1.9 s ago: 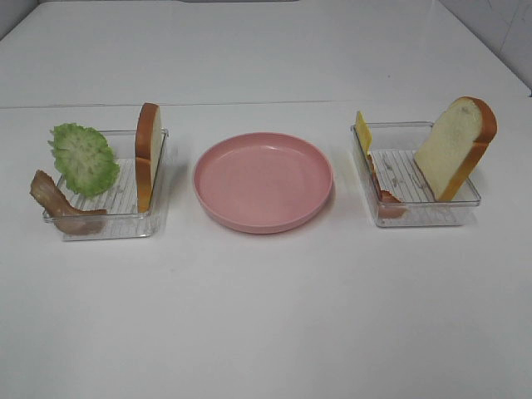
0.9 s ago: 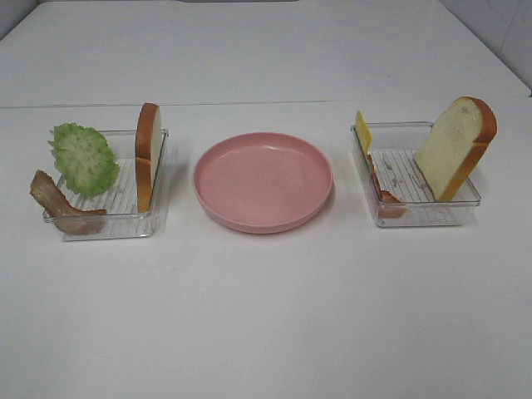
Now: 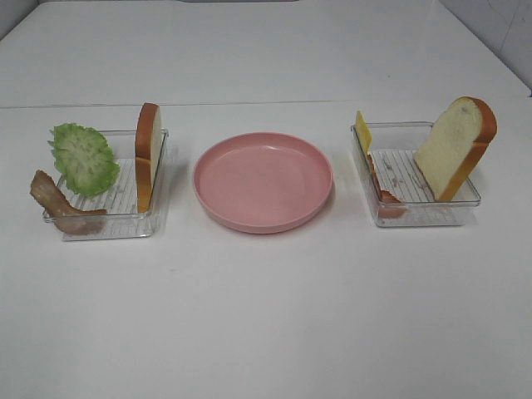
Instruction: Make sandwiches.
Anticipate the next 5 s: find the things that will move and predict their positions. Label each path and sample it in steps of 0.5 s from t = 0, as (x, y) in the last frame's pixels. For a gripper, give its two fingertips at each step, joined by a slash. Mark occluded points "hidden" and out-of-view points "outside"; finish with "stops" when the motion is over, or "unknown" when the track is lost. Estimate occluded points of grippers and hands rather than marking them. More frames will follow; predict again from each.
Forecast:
white bread slice: (148, 157) (148, 157) (148, 157) (148, 157) (148, 157) (148, 157) (147, 158) (144, 159) (145, 142) (172, 71) (243, 114)
left black gripper: outside outside outside outside (46, 81)/(126, 88) (84, 97)/(157, 104) (109, 132)/(165, 139) (125, 138)/(151, 141) (129, 115)/(150, 120) (145, 43)/(167, 48) (212, 91)/(233, 92)

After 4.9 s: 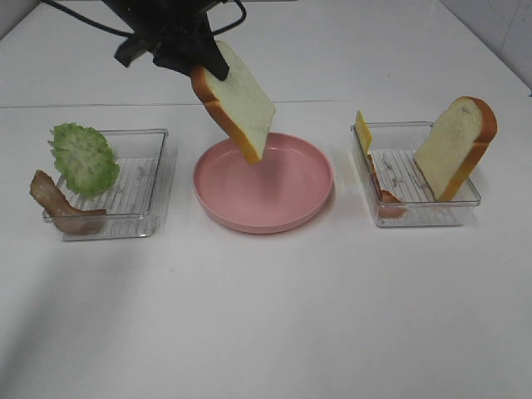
white bread slice: (234, 101) (268, 149) (268, 159) (265, 167) (262, 178) (261, 185) stops
left black gripper: (202, 76)/(224, 79) (238, 129)/(258, 127) (233, 141)/(267, 135) (224, 150)/(274, 139) (215, 145)/(272, 136) (190, 102)/(246, 101) (136, 70)/(195, 71) (60, 84)/(121, 80) (20, 105)/(78, 100) (33, 137)/(81, 133) (52, 151)/(78, 150)

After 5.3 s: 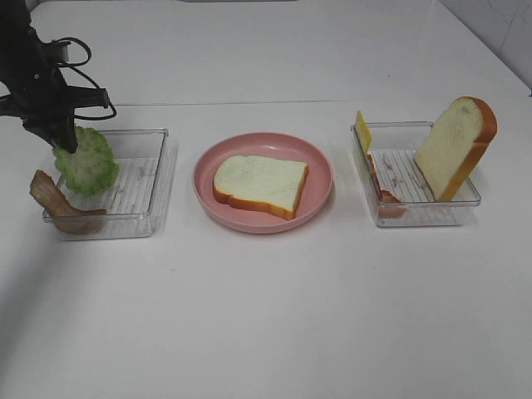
green lettuce leaf: (85, 160) (90, 136) (148, 85) (245, 75) (285, 120) (276, 164) (260, 170) stops
left black gripper: (65, 150)/(73, 152) (82, 125)/(90, 127) (132, 74)/(140, 74) (234, 65)/(241, 65) (282, 109)/(289, 110) (270, 152)/(277, 153) (238, 153)/(274, 153) (198, 121)/(246, 129) (171, 116)/(223, 128) (116, 109)/(173, 117) (38, 131)/(92, 136)

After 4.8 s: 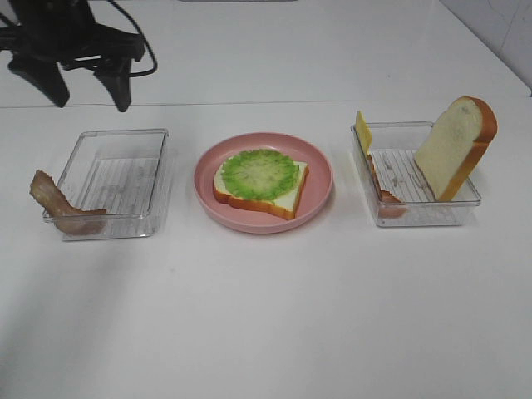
brown bacon strip: (64, 208) (64, 208) (64, 208) (64, 208) (66, 206) (80, 182) (179, 115) (261, 104) (291, 141) (293, 149) (300, 145)
left black gripper: (61, 106)/(123, 111) (4, 169)/(46, 173) (0, 189)/(62, 184) (25, 196)/(59, 192) (43, 185)/(50, 187) (57, 159)/(66, 160) (168, 93)/(176, 90) (257, 82)/(265, 77) (286, 125)/(293, 120) (289, 135)/(296, 130) (293, 128)/(300, 124)

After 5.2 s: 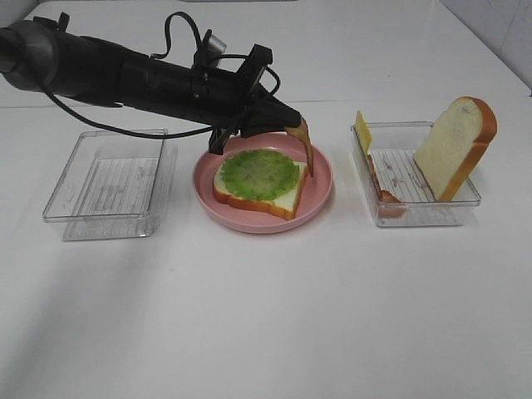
brown bacon strip: (304, 144) (262, 159) (250, 170) (244, 180) stops
left black gripper: (293, 126)/(301, 121) (237, 145)/(246, 140) (215, 148)/(245, 123) (172, 105)/(224, 79) outside outside outside outside outside outside outside
right black gripper: outside outside outside outside outside outside outside outside outside (452, 133)/(522, 141) (389, 135)/(451, 138)

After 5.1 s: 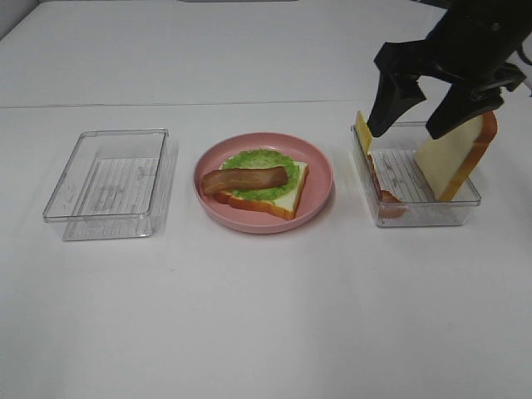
pinkish bacon strip: (383, 190) (383, 190) (383, 190) (384, 181) (373, 140) (324, 83) (246, 80) (209, 120) (221, 143) (251, 146) (258, 167)
right black gripper: (373, 136)/(433, 137) (354, 153)/(397, 154) (357, 174)/(390, 175) (370, 166)/(385, 166) (372, 124)/(378, 125) (327, 60)/(332, 64) (250, 49)/(254, 55) (214, 89)/(217, 95) (225, 118)/(228, 124) (258, 129)/(265, 135) (261, 146)/(292, 162)

